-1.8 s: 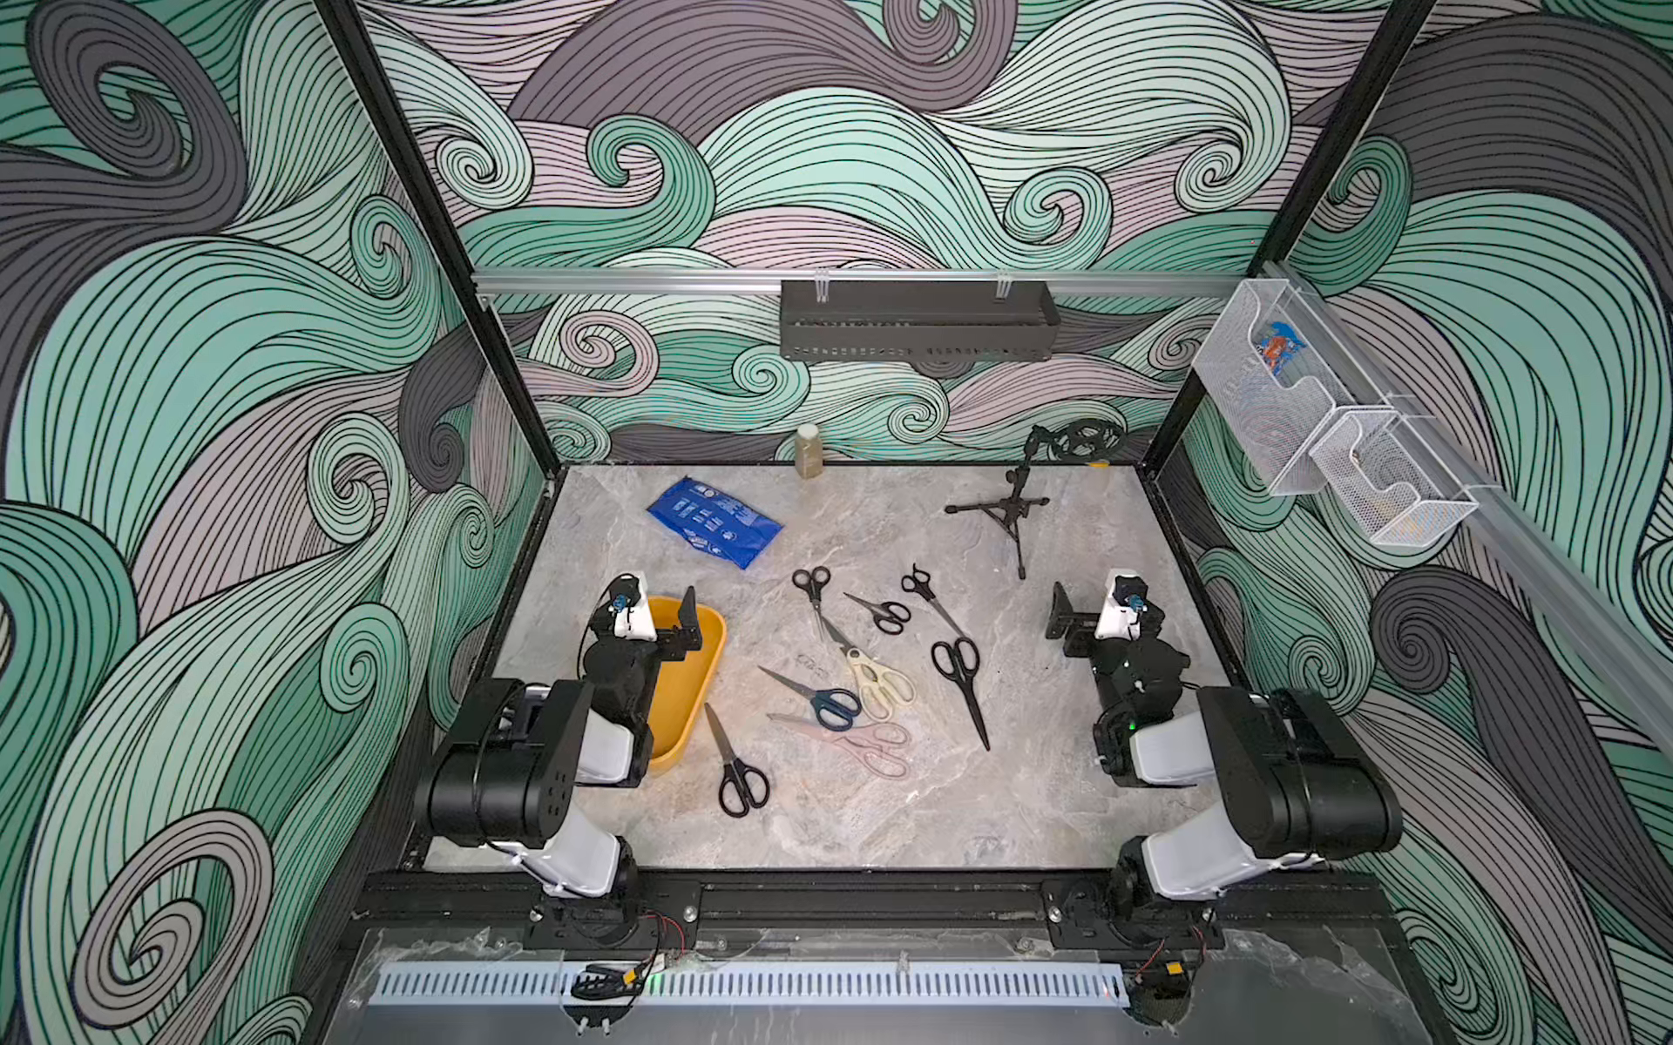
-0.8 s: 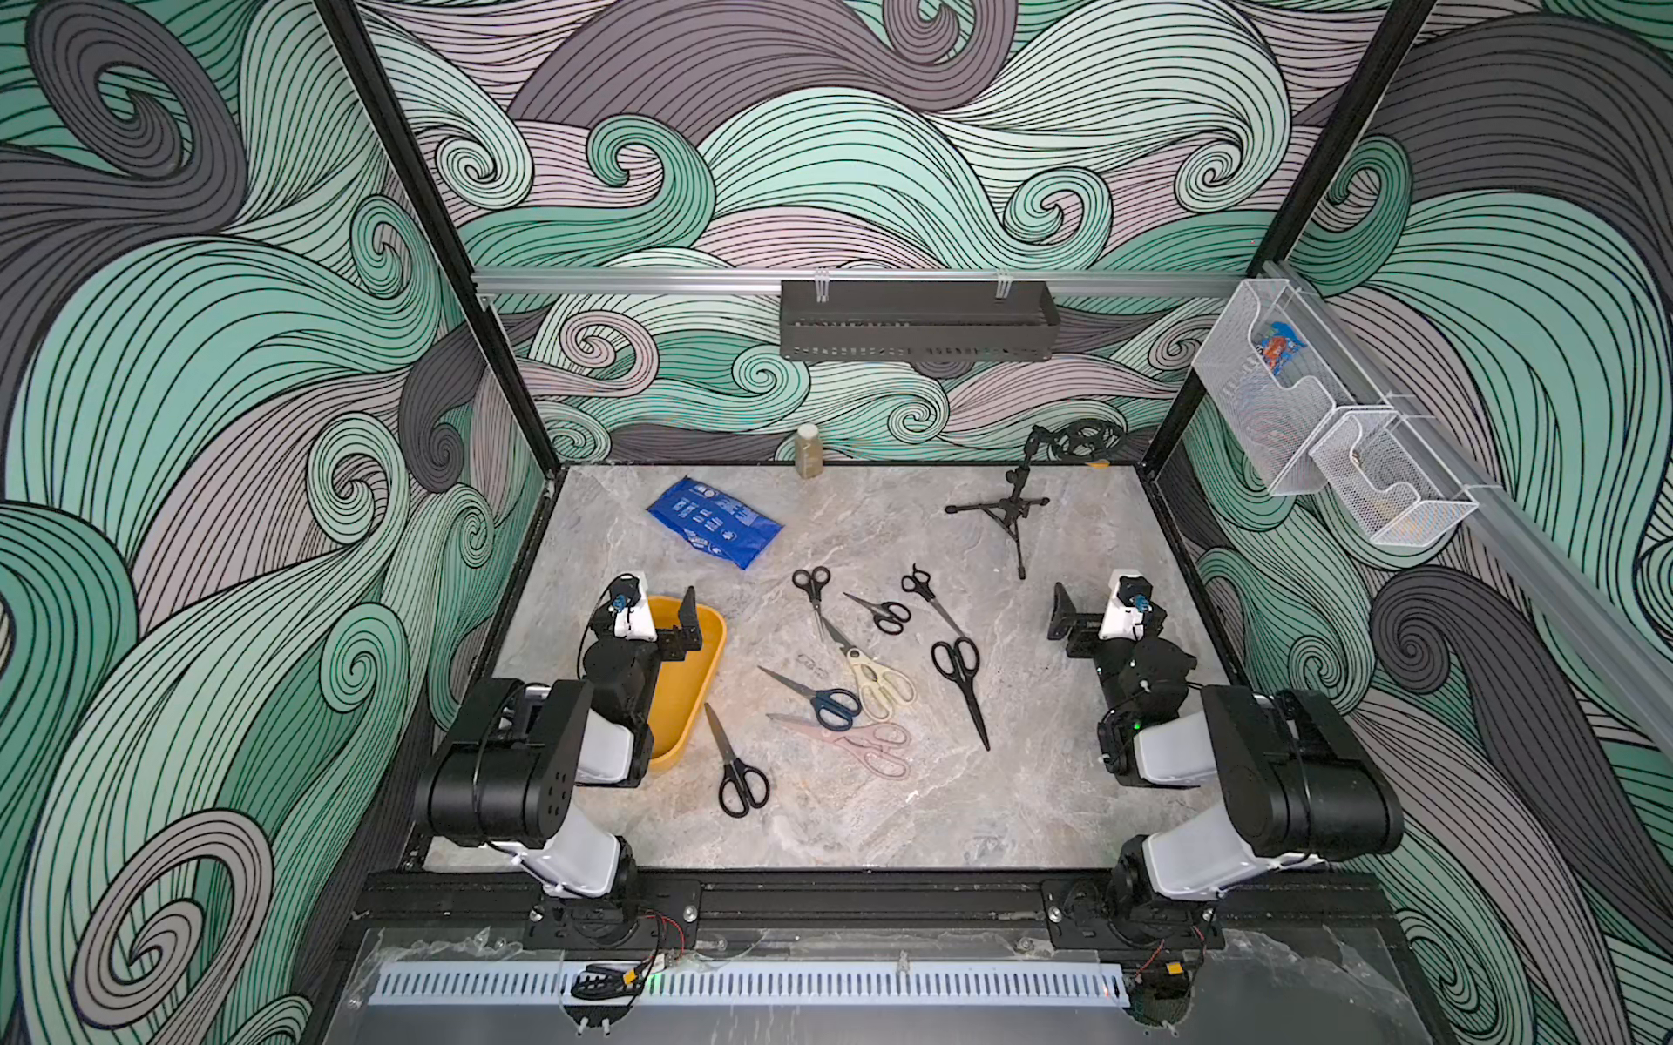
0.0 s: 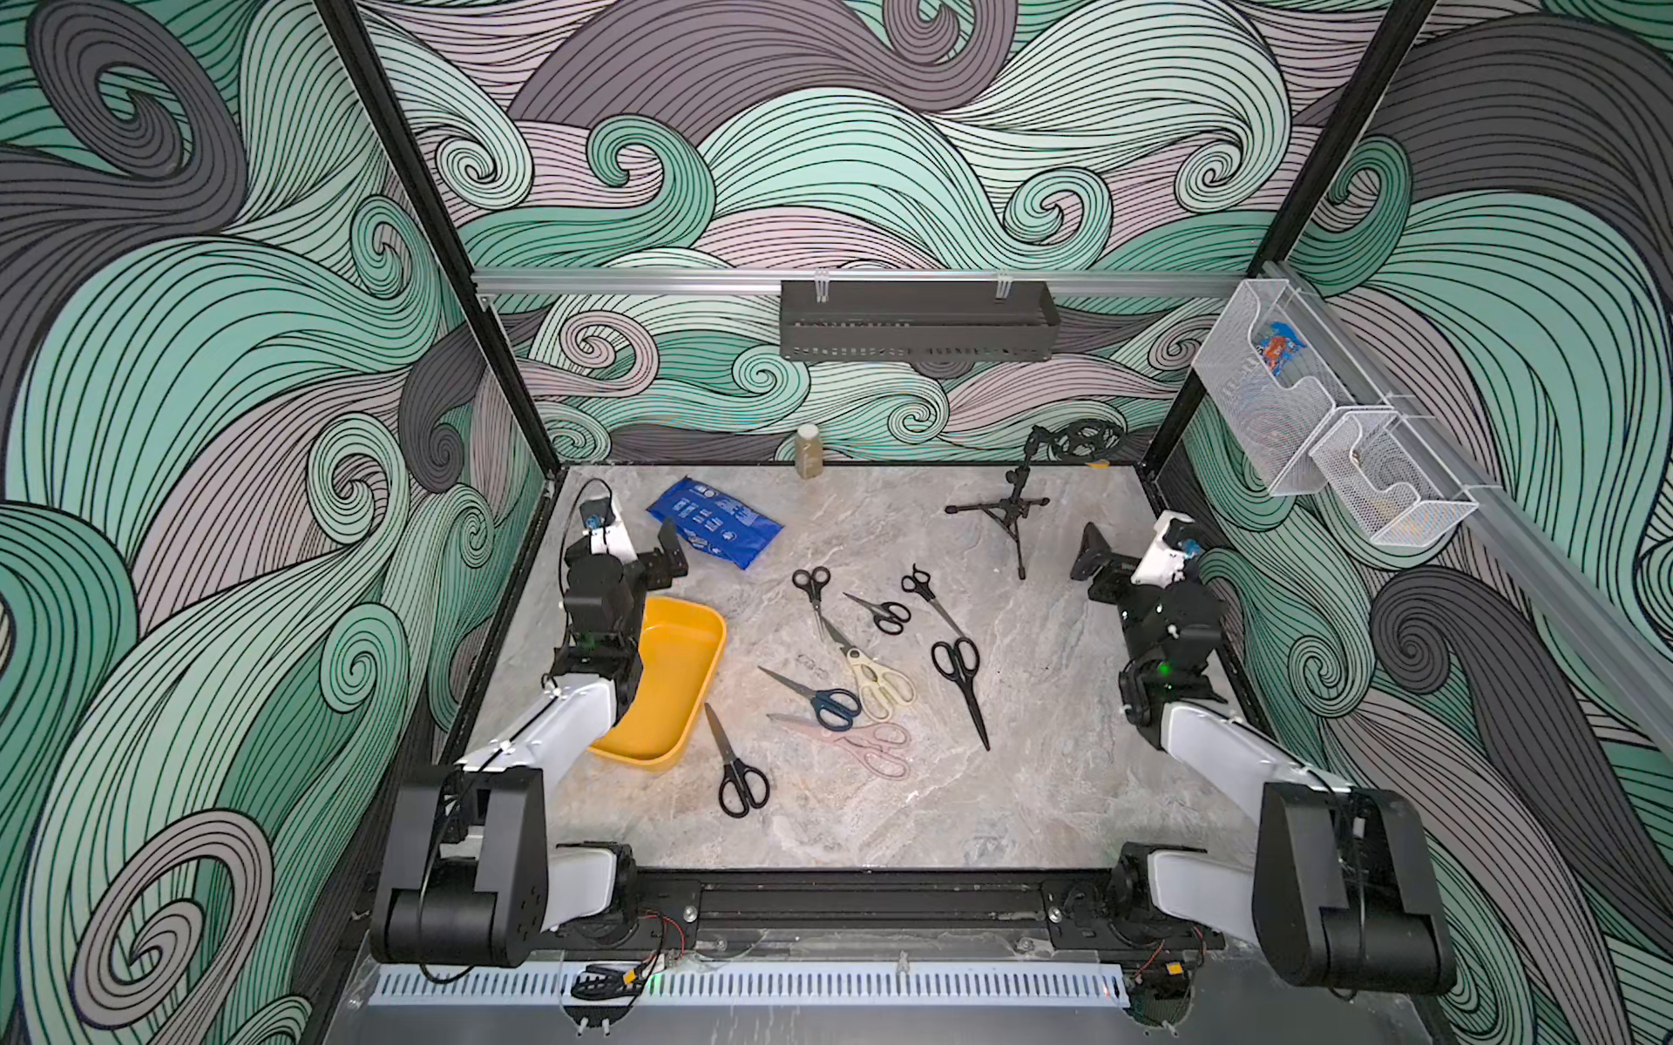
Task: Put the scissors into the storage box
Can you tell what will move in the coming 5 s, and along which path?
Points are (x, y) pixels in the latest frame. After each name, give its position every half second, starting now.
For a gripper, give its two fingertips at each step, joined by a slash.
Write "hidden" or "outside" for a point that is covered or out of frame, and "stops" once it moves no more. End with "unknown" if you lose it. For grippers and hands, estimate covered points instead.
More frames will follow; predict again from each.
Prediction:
yellow storage box: (653, 682) (651, 684) (649, 684) (661, 659) (669, 635) (671, 622) stops
robot's left gripper: (602, 530)/(668, 519) (638, 568)/(694, 544) (686, 644)/(733, 613) (710, 610)/(747, 572) (712, 555)/(747, 519) (654, 563)/(695, 527) (606, 618)/(643, 574) (587, 612)/(620, 565) stops
robot's right gripper: (1087, 526)/(1153, 540) (991, 572)/(1047, 584) (976, 623)/(1033, 631) (966, 637)/(1023, 643) (914, 637)/(967, 632) (835, 707)/(877, 682) (781, 777)/(804, 746) (767, 784)/(785, 756) (760, 782)/(777, 755) (761, 779)/(772, 762) (766, 770)/(769, 766)

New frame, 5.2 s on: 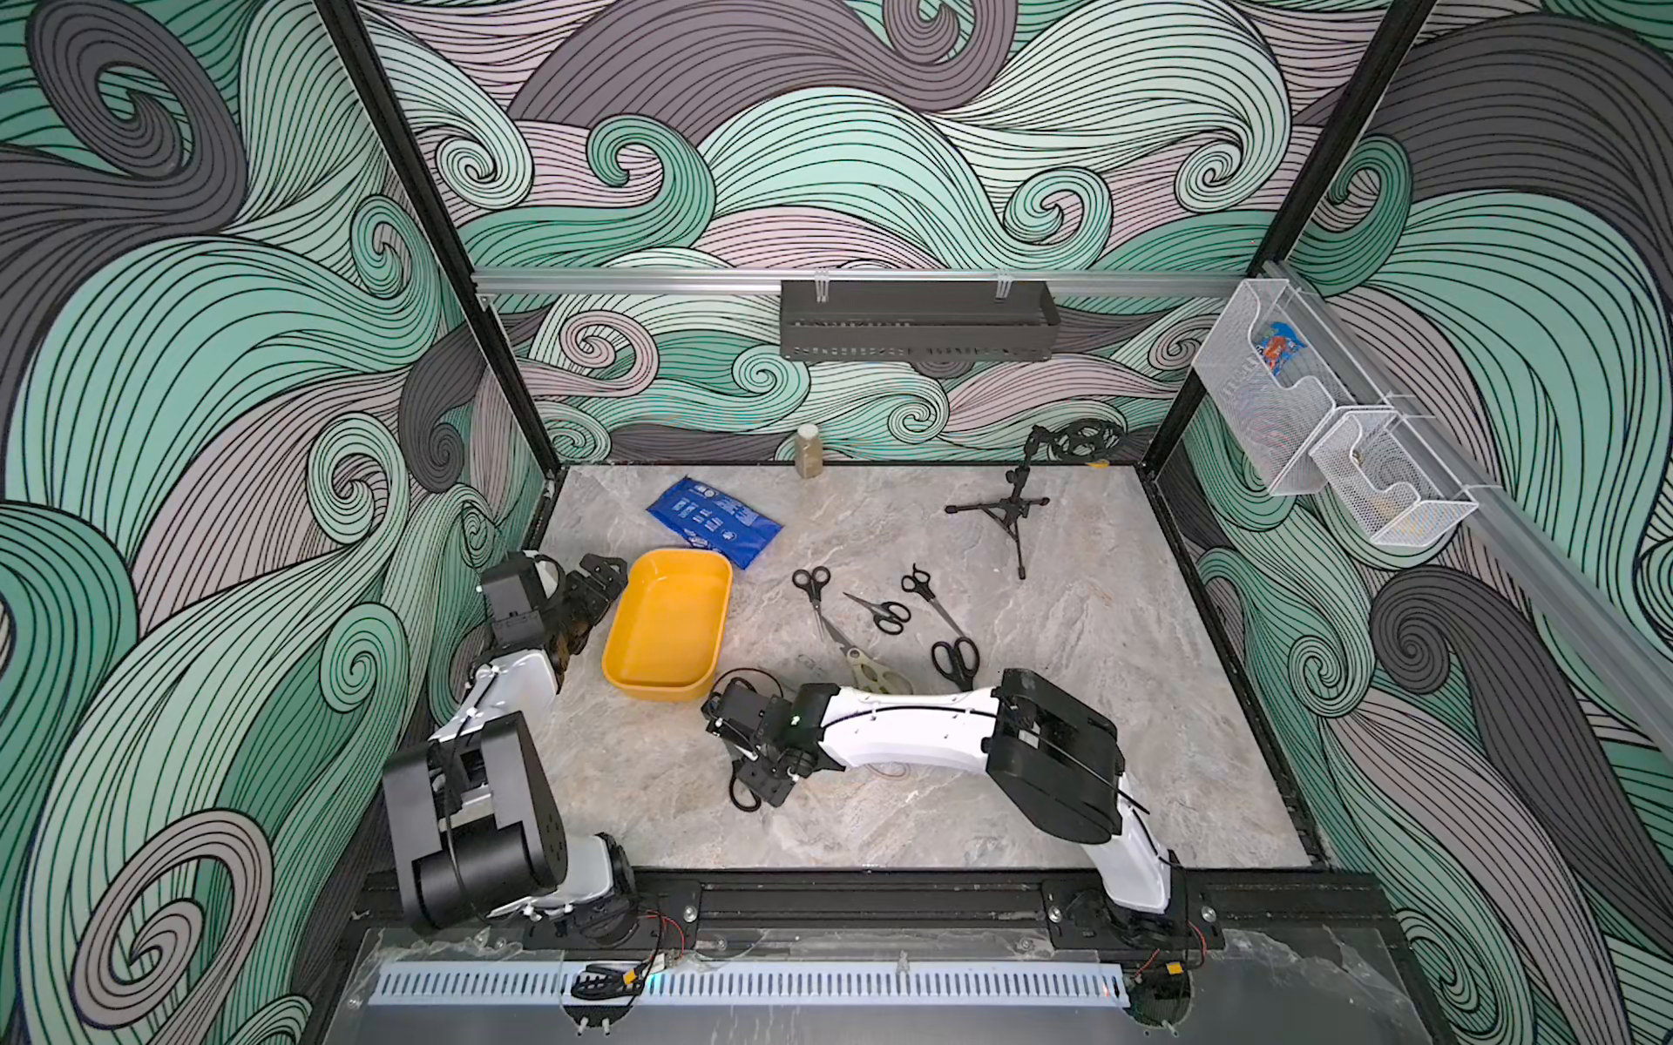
large black-handled scissors: (745, 763) (766, 713) (715, 657) (678, 620) (682, 634) stops
robot's left gripper: (592, 610)/(622, 564) (599, 611)/(628, 566) (604, 623)/(632, 577) (597, 625)/(624, 577) (596, 624)/(622, 576) (598, 620)/(624, 573) (636, 588)/(672, 550) (681, 585)/(726, 558) (676, 607)/(724, 580) stops
robot's right gripper: (769, 768)/(772, 764) (790, 722)/(794, 719) (705, 638)/(709, 635) (698, 630)/(701, 629) (701, 646)/(710, 643) (687, 632)/(707, 626) (736, 596)/(759, 583) (824, 573)/(851, 564) stops

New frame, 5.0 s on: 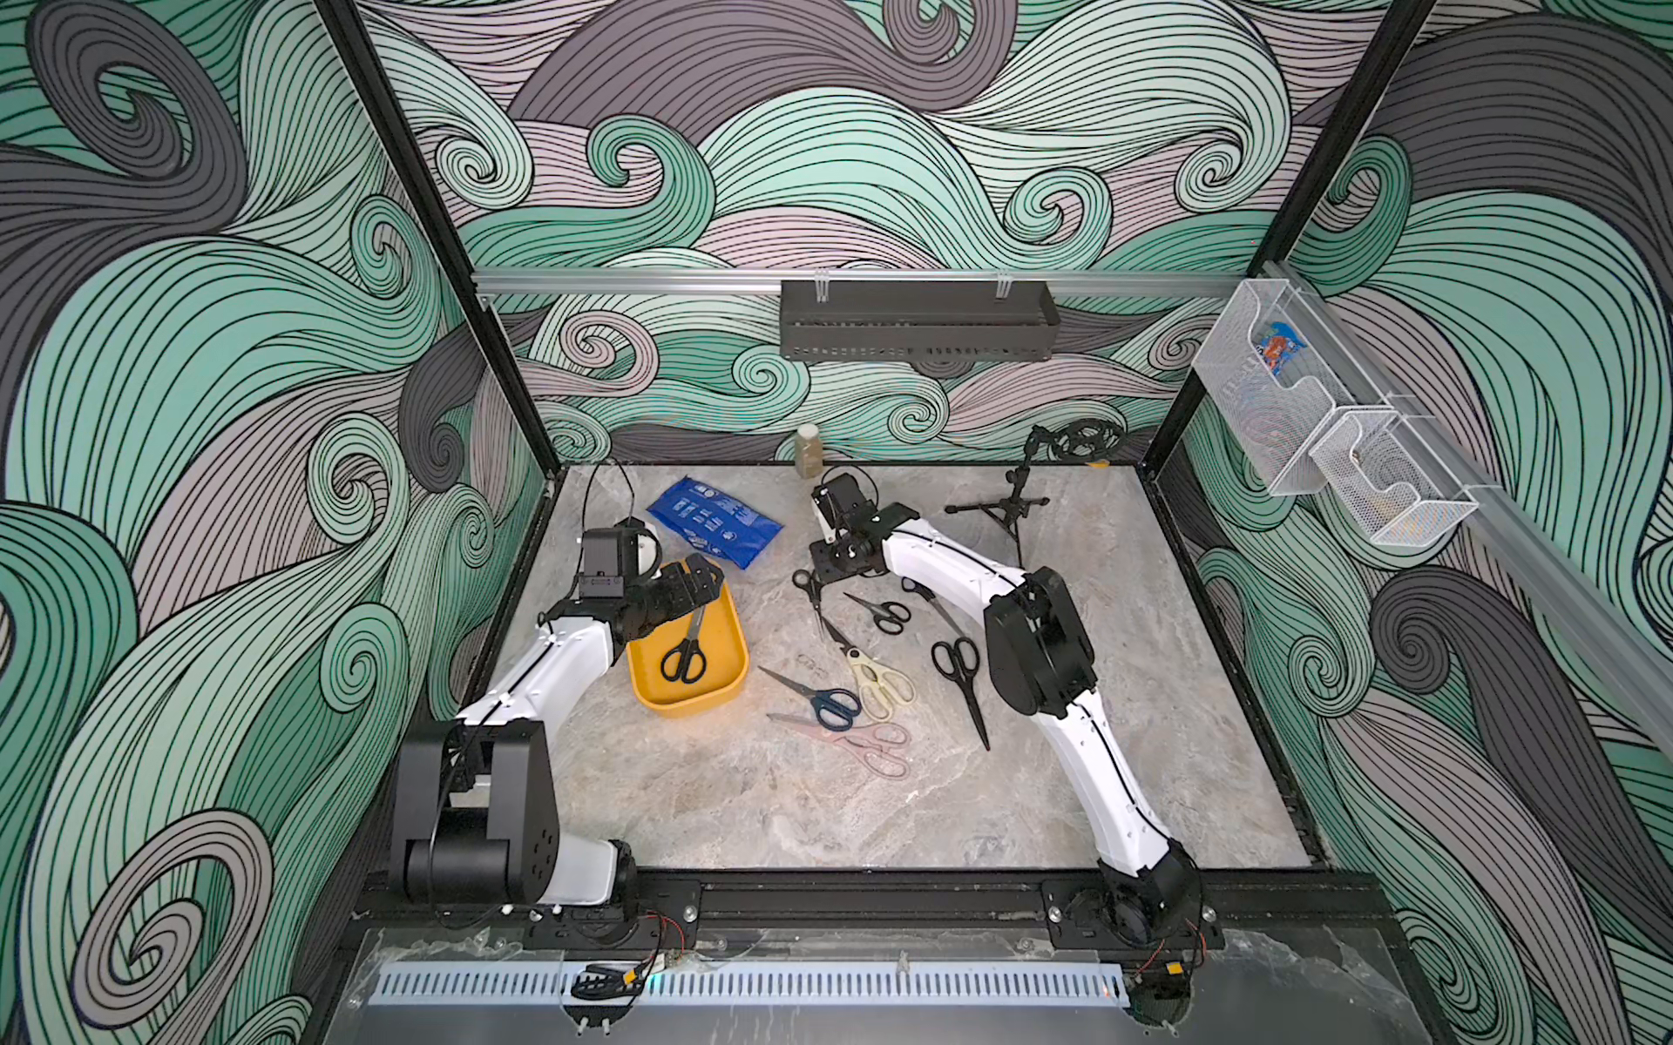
small black scissors: (813, 593) (813, 593) (815, 598) (829, 617) (829, 614) (823, 609) (821, 596) (806, 569) (720, 589) (676, 630) (689, 631)
robot's left gripper: (673, 601)/(722, 575) (672, 601)/(721, 575) (672, 601)/(721, 575) (672, 600)/(721, 575) (671, 600)/(720, 574) (670, 600)/(720, 575) (648, 606)/(697, 578) (640, 602)/(688, 571) (593, 609)/(635, 569) (579, 613)/(619, 569) (582, 611)/(622, 567)
robot's right gripper: (823, 566)/(841, 560) (824, 575)/(842, 570) (826, 578)/(843, 573) (843, 600)/(859, 595) (840, 594)/(854, 588) (841, 591)/(845, 589) (841, 584)/(845, 583) (839, 539)/(843, 538) (729, 570)/(733, 568) (701, 610)/(705, 608) (704, 612)/(713, 608)

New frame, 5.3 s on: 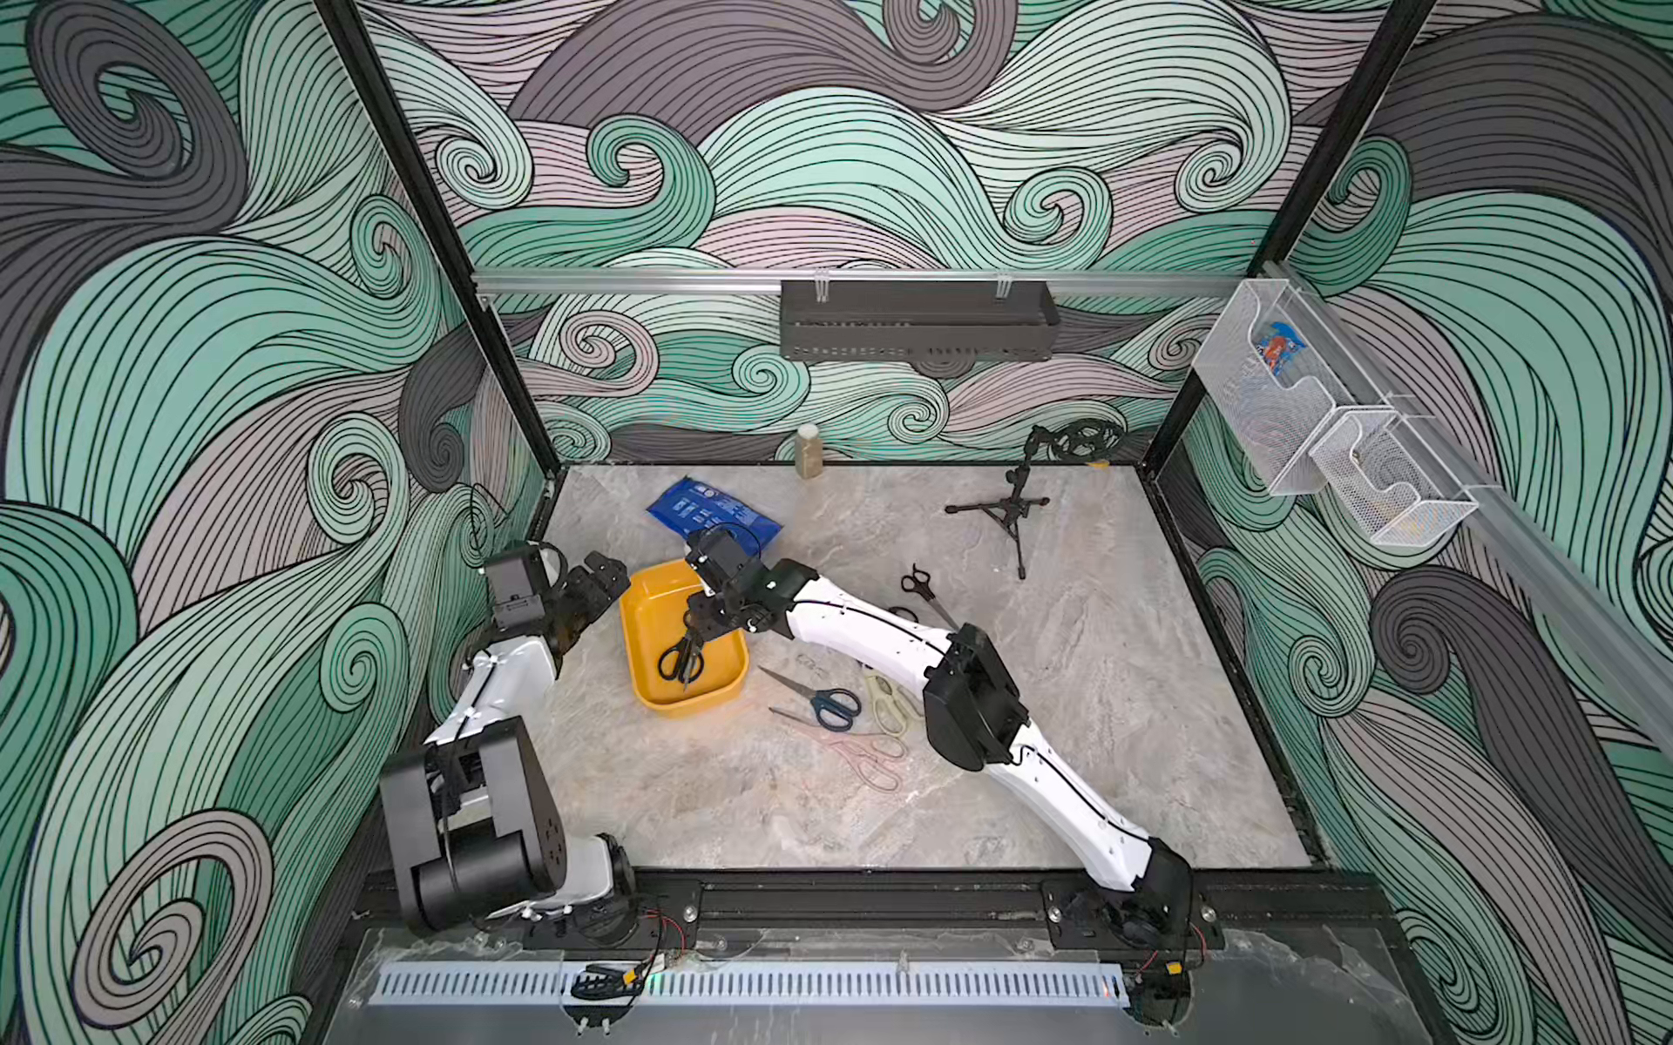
robot's left gripper: (583, 610)/(623, 567) (628, 589)/(671, 554) (692, 582)/(741, 560) (728, 614)/(779, 598) (720, 618)/(774, 604) (709, 619)/(764, 605) stops
robot's right gripper: (695, 613)/(717, 604) (746, 627)/(770, 611) (842, 686)/(866, 669) (891, 641)/(912, 628) (887, 627)/(898, 617) (893, 636)/(903, 626) (886, 630)/(897, 619) (886, 637)/(897, 626) (885, 638)/(895, 627) stops

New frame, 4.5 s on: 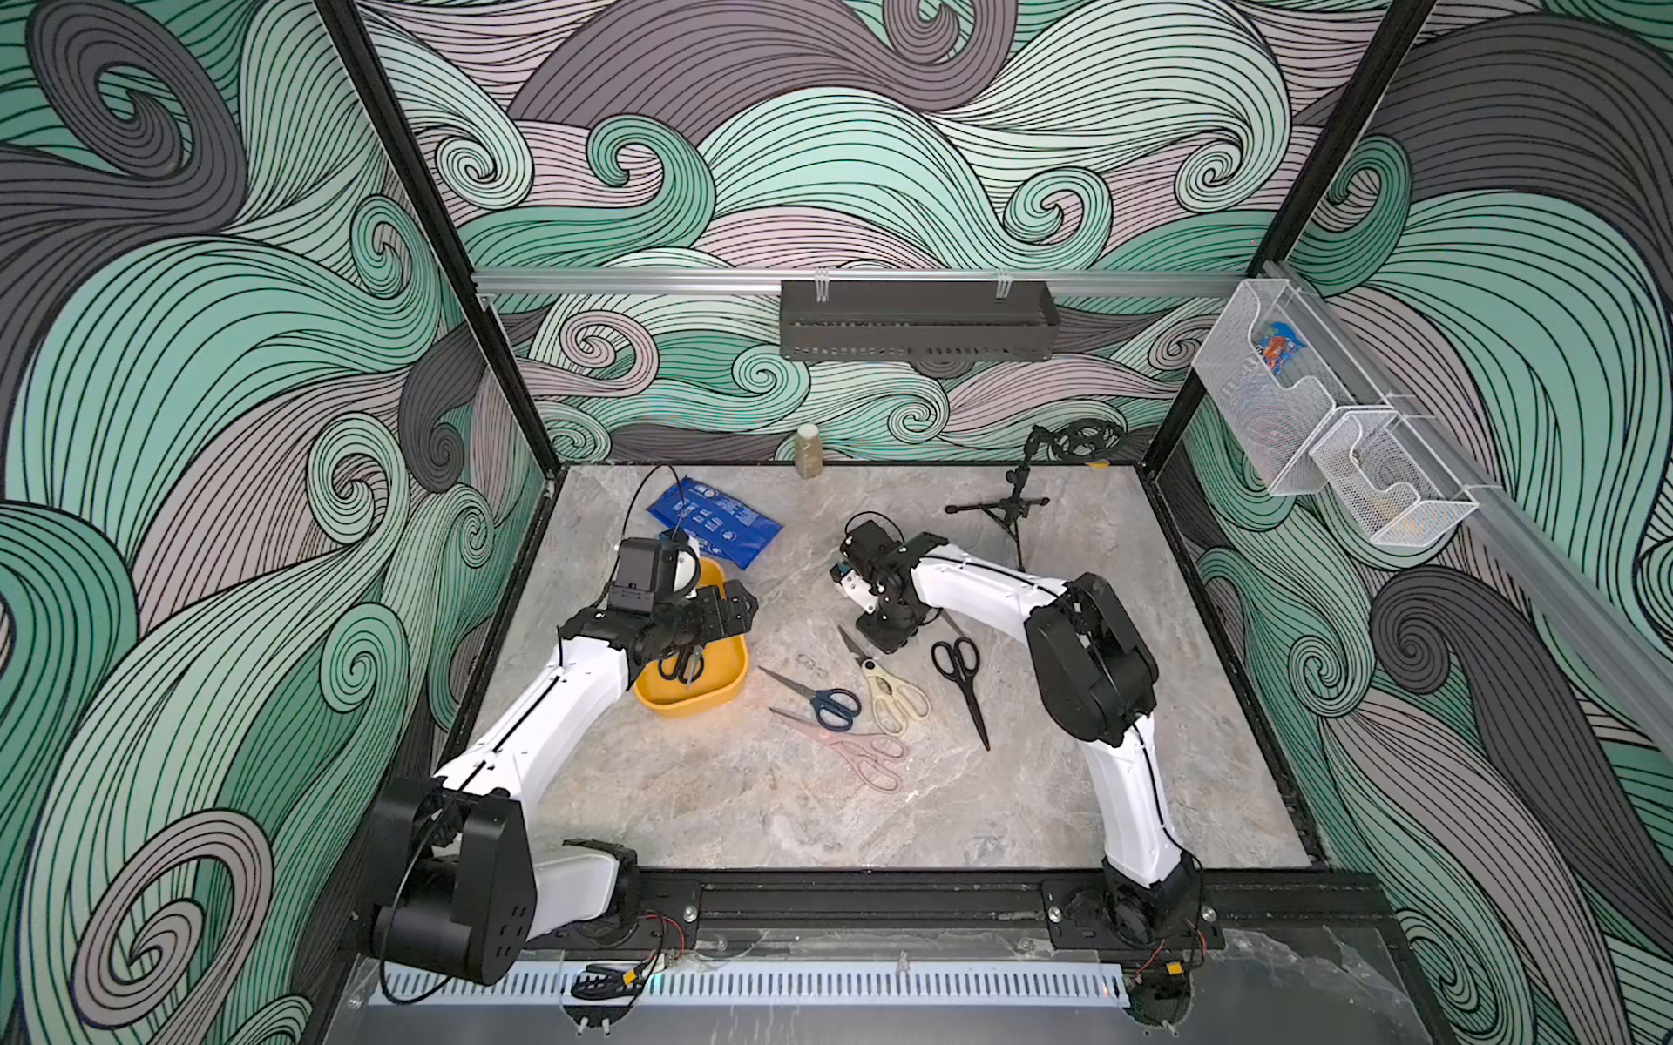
small black scissors: (886, 624) (884, 629) (881, 627) (873, 621) (814, 614) (729, 612) (686, 640) (690, 660) (690, 666) (690, 666) hidden
robot's left gripper: (699, 620)/(755, 605) (699, 621)/(754, 605) (696, 618)/(751, 602) (691, 618)/(746, 601) (674, 604)/(727, 580) (583, 613)/(624, 568) (554, 632)/(588, 580) (564, 622)/(596, 572) (599, 595)/(635, 552) (685, 609)/(729, 579) (786, 701)/(815, 690)
robot's right gripper: (882, 643)/(895, 629) (880, 650)/(893, 636) (887, 646)/(892, 640) (887, 643)/(889, 641) (825, 593)/(827, 591) (706, 614)/(708, 613) (681, 660)/(683, 659) (684, 658)/(696, 655) (732, 591)/(750, 588) (860, 602)/(883, 600) (918, 611)/(943, 610)

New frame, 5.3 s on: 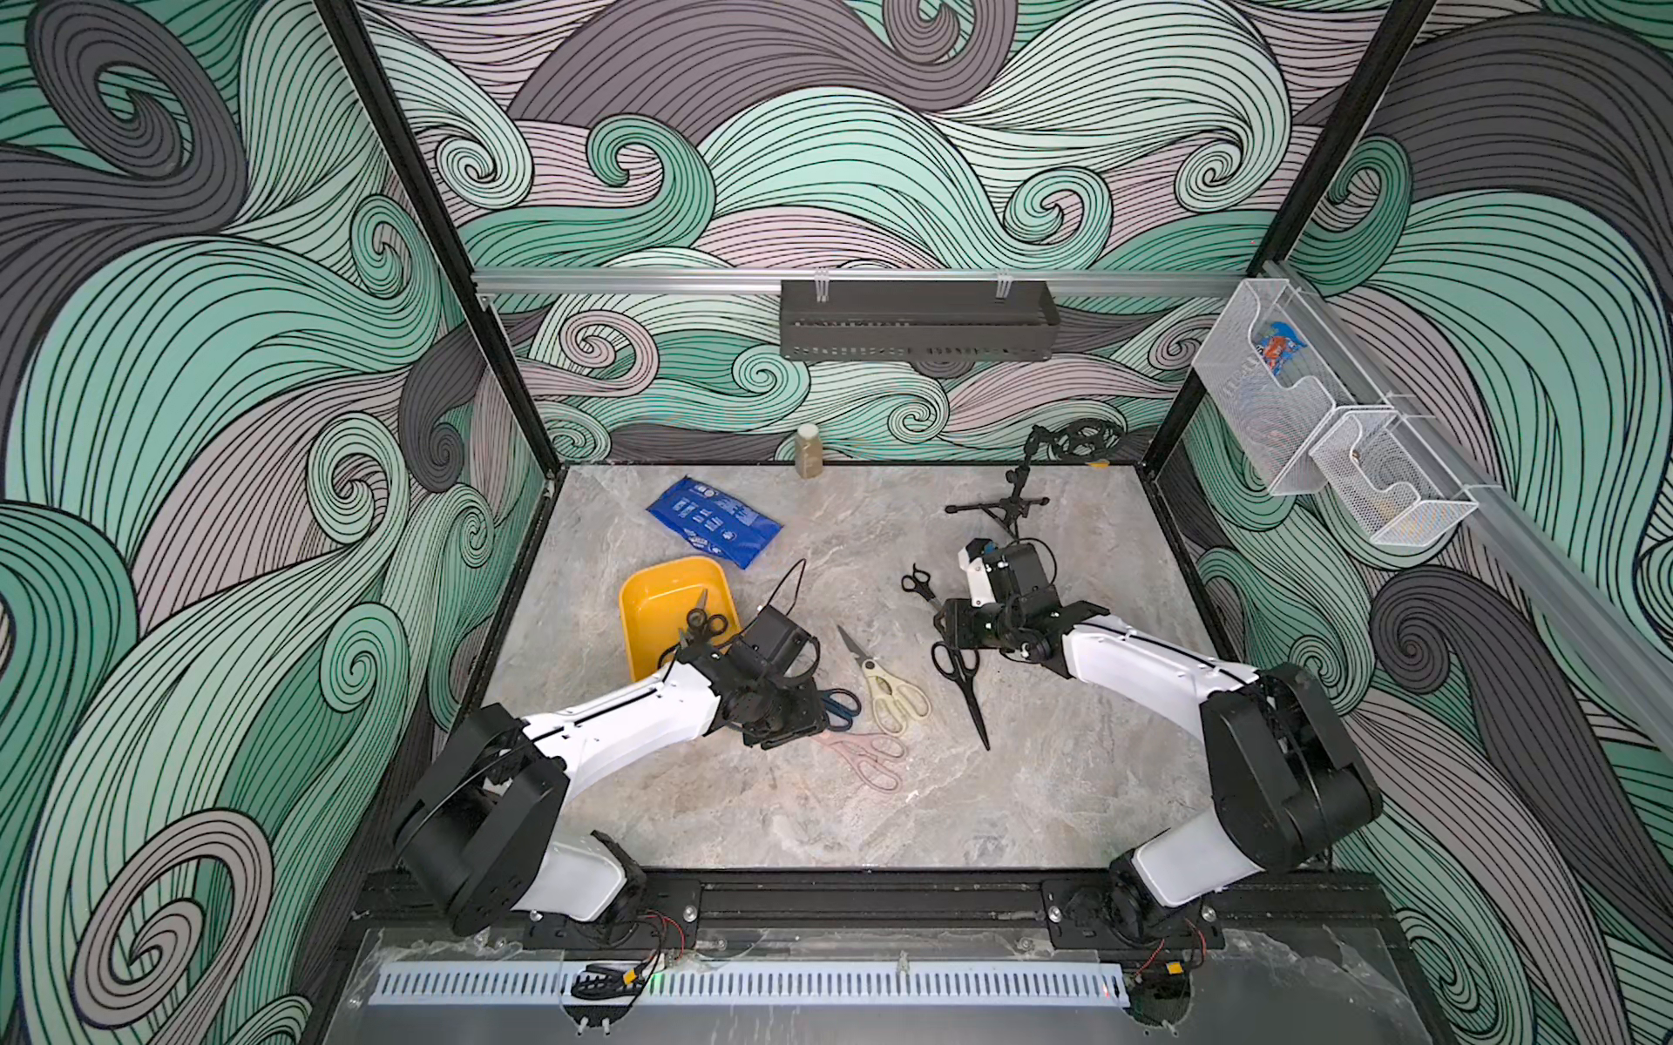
blue-handled scissors: (818, 698) (818, 698) (829, 690) (834, 687) (834, 687) (834, 687) (834, 687) (834, 687) (830, 681) (774, 647) (695, 603)
robot's left gripper: (800, 732)/(827, 723) (785, 699)/(820, 686) (819, 649)/(852, 636) (787, 634)/(824, 630) (790, 705)/(822, 706) (801, 709)/(827, 709) (806, 709)/(825, 709) (811, 707)/(818, 707) (813, 700)/(817, 700) (787, 618)/(790, 618) (680, 621)/(683, 620)

